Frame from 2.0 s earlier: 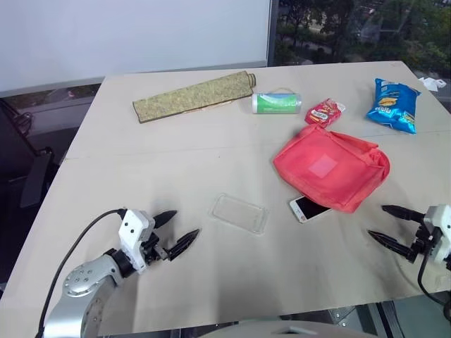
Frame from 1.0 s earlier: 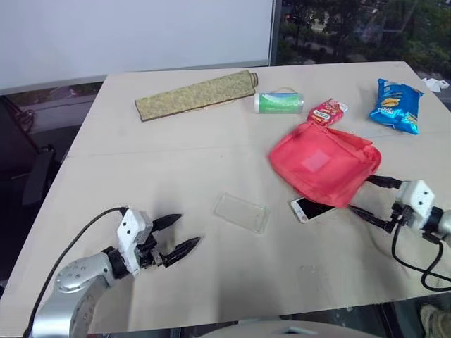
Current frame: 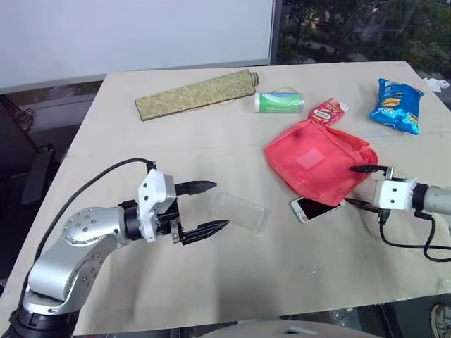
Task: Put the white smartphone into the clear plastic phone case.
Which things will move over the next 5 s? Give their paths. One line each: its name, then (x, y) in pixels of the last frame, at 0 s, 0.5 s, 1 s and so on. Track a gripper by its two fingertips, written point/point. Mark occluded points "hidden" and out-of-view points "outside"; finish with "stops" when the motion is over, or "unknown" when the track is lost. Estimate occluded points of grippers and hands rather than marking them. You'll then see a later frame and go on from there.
clear plastic phone case: (240, 213) (238, 212) (239, 214) (239, 213) (242, 210) (253, 193) (264, 177) (260, 177) (261, 176) (265, 177) (261, 176)
red fabric bag: (321, 162) (321, 132) (362, 94) (356, 99) (357, 100) (361, 102) (362, 101) (354, 99) (357, 101) (361, 101) (356, 99)
red snack packet: (328, 113) (323, 106) (321, 106) (321, 108) (323, 109) (326, 110) (326, 109) (321, 107) (323, 108) (326, 109) (321, 107)
left gripper: (217, 184)/(230, 221) (220, 189)/(233, 225) (219, 194)/(234, 230) (222, 195)/(235, 224) (244, 204)/(246, 229) (258, 201)/(259, 207) (271, 178)/(273, 195) (261, 173)/(265, 204) (252, 195)/(261, 226) stops
right gripper: (349, 168)/(343, 199) (359, 127)/(354, 132) (395, 106)/(390, 111) (367, 159)/(352, 184) (341, 186)/(334, 217) (339, 186)/(331, 218) (337, 181)/(329, 212) (325, 181)/(330, 212) (321, 178)/(332, 208) (327, 187)/(338, 211) (321, 178)/(338, 208)

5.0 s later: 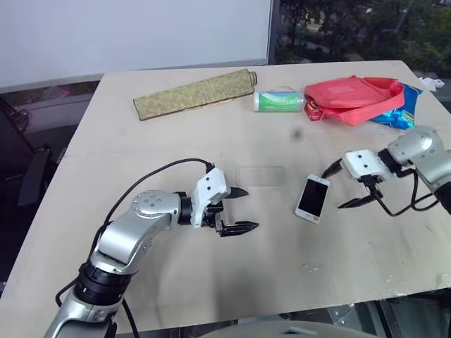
white smartphone: (313, 199) (314, 199) (316, 200) (313, 202) (323, 204) (320, 211) (312, 215) (307, 214) (312, 215) (314, 213) (314, 207)
clear plastic phone case: (261, 176) (262, 176) (264, 176) (262, 176) (270, 175) (264, 177) (257, 176) (252, 176) (257, 176) stops
red fabric bag: (356, 99) (358, 98) (362, 99) (358, 98) (369, 101) (360, 102) (350, 101) (344, 101) (351, 102) stops
red snack packet: (321, 107) (323, 106) (326, 107) (323, 106) (333, 108) (325, 109) (317, 109) (312, 109) (317, 110) stops
right gripper: (321, 178)/(338, 208) (300, 178)/(318, 204) (325, 181)/(344, 205) (307, 167)/(321, 193) (328, 183)/(345, 208) (329, 202)/(343, 232) (318, 207)/(318, 237) (309, 204)/(298, 229) (314, 206)/(298, 226) (318, 207)/(303, 225) (315, 186)/(307, 202)

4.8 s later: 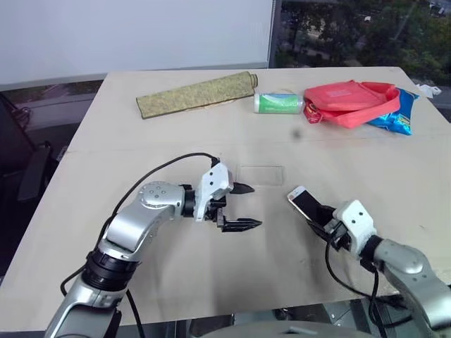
white smartphone: (313, 209) (315, 203) (319, 201) (318, 199) (316, 199) (315, 191) (295, 170) (276, 166) (275, 169) (277, 172) (277, 173)
left gripper: (255, 190)/(263, 223) (249, 179)/(259, 210) (244, 181)/(255, 211) (250, 178)/(259, 209) (253, 177)/(261, 209) (253, 177)/(261, 208) (242, 164)/(249, 186) (247, 161)/(250, 169) (257, 169)/(258, 172) (261, 171)/(261, 173) (263, 170)/(263, 173)
right gripper: (316, 206)/(305, 220) (314, 156)/(311, 175) (321, 187)/(305, 212) (327, 189)/(310, 211) (327, 192)/(314, 212) (327, 188)/(319, 208) (306, 162)/(306, 185) (283, 154)/(288, 177) (283, 157)/(288, 179) (284, 163)/(288, 183) (289, 150)/(291, 175)

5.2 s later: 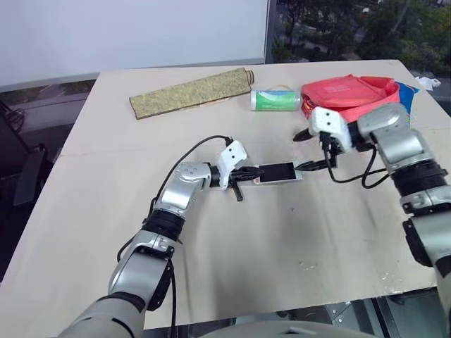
white smartphone: (277, 173) (276, 172) (276, 172) (265, 173) (263, 172) (261, 172) (259, 172) (257, 172) (258, 173) (253, 175) (246, 176)
clear plastic phone case: (258, 176) (257, 176) (258, 175) (263, 175) (262, 174) (261, 174) (259, 174) (257, 173) (258, 175) (253, 176) (246, 177)
red fabric bag: (351, 99) (350, 97) (351, 96) (348, 97) (347, 96) (348, 97) (349, 97) (347, 96) (347, 99) (339, 102) (328, 104)
red snack packet: (318, 106) (317, 105) (317, 105) (315, 106) (314, 105) (315, 105) (316, 105) (314, 105) (314, 108) (308, 111) (298, 113)
left gripper: (263, 170)/(264, 173) (243, 171)/(243, 174) (230, 177)/(230, 180) (240, 179)/(239, 181) (237, 179)/(236, 181) (235, 173)/(234, 175) (239, 168)/(238, 170) (264, 162)/(264, 164) (260, 177)/(260, 179) (255, 178)/(255, 180) (248, 179)/(248, 181)
right gripper: (292, 140)/(294, 168) (301, 154)/(302, 166) (300, 165)/(300, 167) (288, 168)/(288, 170) (285, 166)/(286, 169) (289, 161)/(289, 164) (285, 164)/(284, 166) (280, 156)/(278, 159) (277, 168)/(277, 171) (274, 170)/(273, 173) (266, 168)/(266, 171)

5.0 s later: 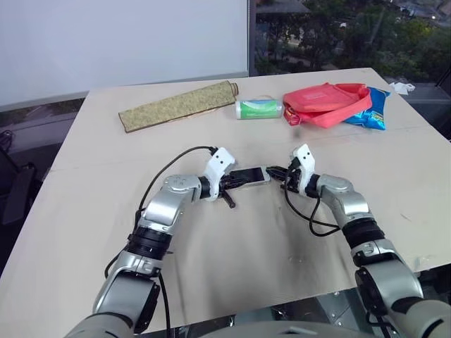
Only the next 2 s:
red fabric bag: (328, 104) (322, 106) (325, 106) (332, 105) (338, 104)
right gripper: (266, 168)/(266, 171) (262, 169)/(262, 172) (264, 172)/(263, 174) (267, 175)/(267, 177) (271, 178)/(271, 180)

